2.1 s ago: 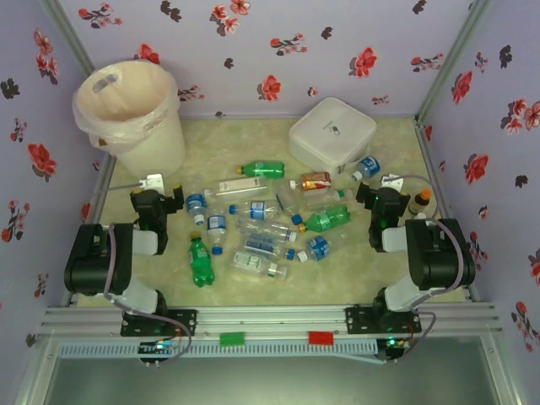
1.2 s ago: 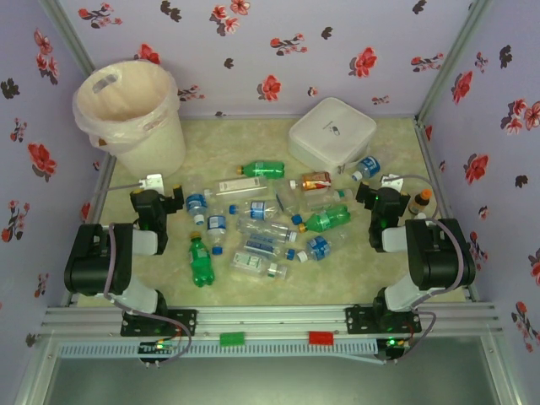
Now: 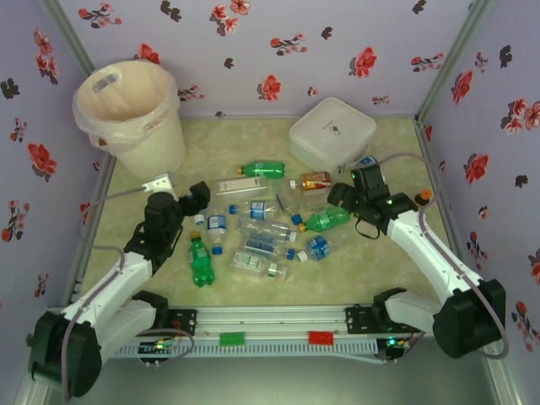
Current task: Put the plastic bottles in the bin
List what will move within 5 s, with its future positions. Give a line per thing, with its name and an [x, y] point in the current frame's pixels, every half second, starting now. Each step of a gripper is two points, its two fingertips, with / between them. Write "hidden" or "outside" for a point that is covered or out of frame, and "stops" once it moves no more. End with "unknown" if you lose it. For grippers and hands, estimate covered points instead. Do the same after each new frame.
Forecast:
clear bottle with blue label and white cap: [323, 246] [323, 247] [322, 248] [324, 228] [308, 201] [295, 195] [292, 191] [249, 157] [169, 81] [132, 55] hidden
robot's left gripper: [175, 192]/[201, 183] [223, 185]/[250, 183] [223, 187]/[251, 184] [240, 179]/[265, 183] [279, 197]/[295, 207] [290, 200]/[304, 208] [294, 202]/[302, 206] [253, 178]/[265, 180] [163, 88]/[179, 86] [128, 75]/[145, 70] [124, 98]/[144, 92]
robot's right gripper: [337, 196]/[364, 208] [334, 233]/[350, 253] [331, 232]/[341, 249] [330, 210]/[340, 220] [308, 179]/[319, 188] [295, 175]/[305, 182] [291, 173]/[309, 184] [315, 155]/[338, 169] [310, 176]/[332, 190] [305, 181]/[330, 193] [310, 181]/[336, 192]

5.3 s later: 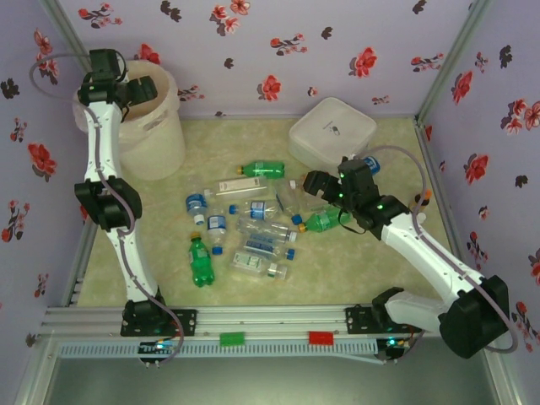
white bin with plastic liner: [132, 119] [132, 119] [132, 119] [141, 118] [149, 117] [157, 116] stops
robot's left gripper: [121, 99]/[148, 90] [133, 86]/[160, 74] [161, 89]/[185, 78] [176, 88]/[192, 81] [195, 88]/[219, 78] [180, 106]/[208, 99] [192, 147]/[219, 144] [230, 180]/[255, 179] [249, 171]/[273, 169] [247, 169]/[272, 168] [246, 178]/[270, 177]
robot's right gripper: [311, 180]/[337, 191] [310, 180]/[337, 191] [311, 180]/[337, 190] [311, 179]/[337, 190] [319, 180]/[347, 192] [364, 176]/[389, 194] [378, 158]/[397, 178] [373, 151]/[389, 170] [372, 148]/[385, 166] [374, 156]/[382, 168] [378, 160]/[388, 171]

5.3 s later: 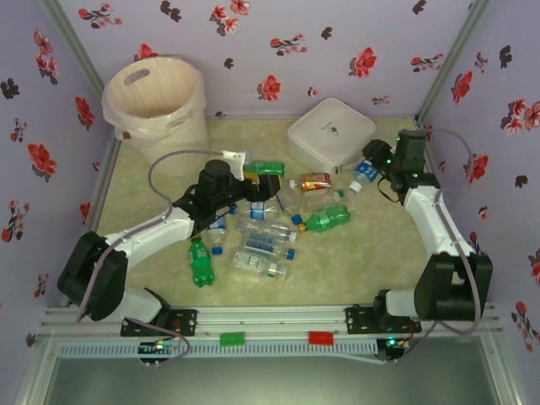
clear bottle with blue label and white cap: [369, 168] [319, 184] [295, 193] [284, 191] [273, 178] [227, 138] [182, 98] [154, 74] hidden hidden hidden
robot's left gripper: [258, 177]/[280, 179] [274, 185]/[293, 193] [279, 203]/[295, 214] [285, 207]/[296, 213] [272, 194]/[282, 197] [212, 119]/[225, 119] [161, 83]/[175, 79] [153, 100]/[177, 92] [146, 98]/[176, 89] [195, 139]/[221, 137] [261, 184]/[284, 185]
robot's right gripper: [369, 149]/[380, 159] [309, 164]/[320, 170] [286, 174]/[298, 179] [279, 174]/[290, 180] [283, 156]/[305, 169] [292, 153]/[315, 166] [288, 173]/[312, 184] [293, 175]/[317, 185] [297, 181]/[322, 192] [302, 186]/[328, 197] [323, 202]/[348, 218]

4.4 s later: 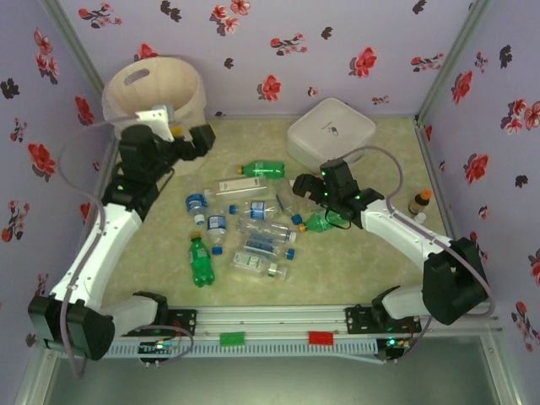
green bottle with yellow cap: [326, 219] [326, 219] [326, 219] [327, 227] [327, 212] [305, 192] [303, 192] [294, 184] [244, 111] [163, 41] [159, 87]
robot's left gripper: [182, 128]/[209, 125] [252, 175]/[275, 176] [270, 190]/[293, 191] [269, 188]/[292, 189] [280, 190]/[301, 194] [296, 206]/[312, 208] [300, 204]/[310, 206] [288, 194]/[300, 198] [247, 129]/[262, 133] [155, 60]/[176, 59] [148, 93]/[166, 88]
robot's right gripper: [300, 185]/[326, 196] [320, 199]/[345, 213] [325, 205]/[344, 225] [332, 212]/[343, 225] [333, 194]/[344, 205] [306, 173]/[318, 182] [303, 175]/[315, 184] [306, 166]/[328, 180] [312, 170]/[334, 184] [302, 188]/[324, 202] [299, 190]/[322, 202]

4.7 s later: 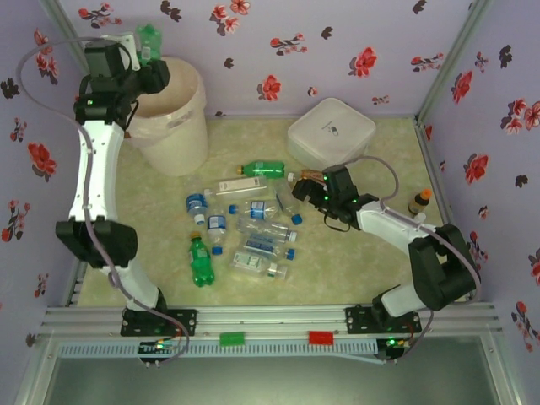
green bottle with yellow cap: [148, 52] [165, 111] hidden hidden hidden hidden hidden hidden hidden hidden hidden
green bottle with yellow cap: [200, 261] [200, 261] [200, 261] [200, 261] [200, 261] [197, 260] [194, 244] [194, 191] [179, 114] [156, 73] [161, 89]
robot's left gripper: [142, 71]/[162, 67] [140, 92]/[170, 84] [133, 113]/[167, 107] [169, 211]/[201, 206] [182, 260]/[212, 253] [186, 265]/[206, 258] [185, 260]/[201, 254] [187, 195]/[203, 190] [181, 112]/[197, 109] [137, 69]/[153, 64] [148, 93]/[170, 87]
robot's right gripper: [299, 190]/[321, 203] [301, 188]/[325, 199] [302, 187]/[327, 198] [296, 194]/[321, 203] [301, 201]/[326, 211] [302, 200]/[328, 210] [303, 202]/[330, 211] [300, 199]/[327, 208] stops

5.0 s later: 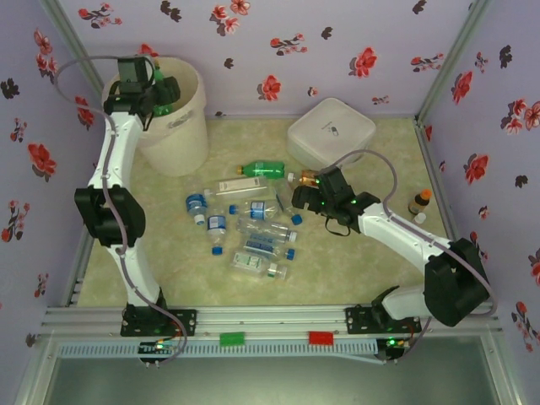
clear bottle with green neck band: [329, 197] [329, 197] [329, 197] [327, 207] [325, 218] [322, 227] [325, 226] [321, 219] [303, 197] [291, 197] [288, 196]
robot's left gripper: [147, 93]/[170, 87] [142, 83]/[174, 76] [225, 148]/[255, 152] [236, 190]/[263, 188] [241, 191]/[266, 186] [244, 190]/[268, 185] [244, 191]/[269, 185] [248, 192]/[271, 186] [264, 183]/[282, 174] [273, 176]/[290, 167] [278, 181]/[292, 175]
robot's right gripper: [299, 197]/[327, 204] [318, 191]/[345, 202] [319, 180]/[347, 185] [309, 186]/[335, 188] [310, 203]/[335, 208] [305, 224]/[332, 227] [309, 230]/[333, 229] [312, 220]/[328, 219] [292, 194]/[305, 193] [278, 197]/[291, 194] [275, 196]/[288, 193]

